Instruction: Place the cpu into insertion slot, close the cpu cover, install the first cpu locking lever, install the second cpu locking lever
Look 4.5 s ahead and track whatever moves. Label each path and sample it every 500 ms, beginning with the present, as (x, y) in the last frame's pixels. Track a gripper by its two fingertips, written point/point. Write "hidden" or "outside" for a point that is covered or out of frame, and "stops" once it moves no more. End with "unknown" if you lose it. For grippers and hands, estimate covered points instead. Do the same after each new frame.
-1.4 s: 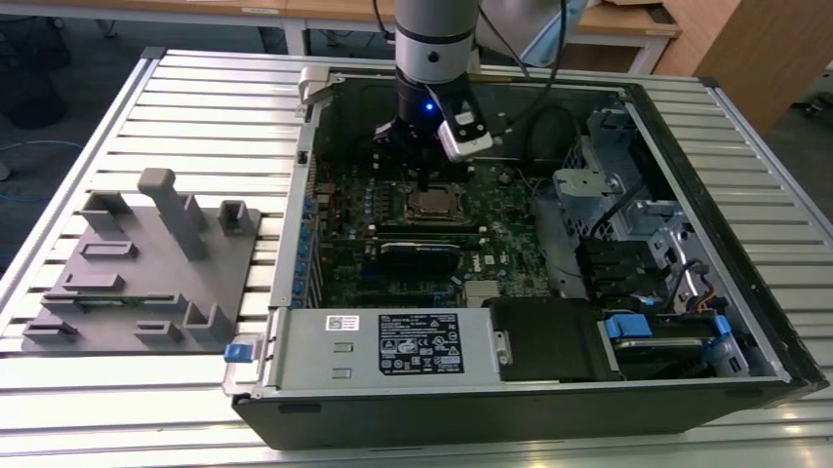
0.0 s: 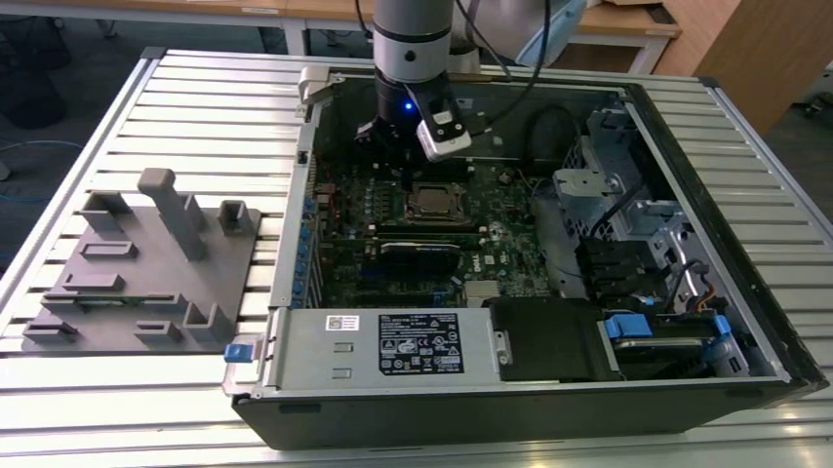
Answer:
gripper: (410, 195)/(410, 195) (404, 195)/(404, 195) (399, 195)/(398, 195) (395, 195)/(395, 195) (395, 195)/(395, 195) (395, 193)/(395, 193) (395, 188)/(395, 188) (395, 184)/(395, 184) stops

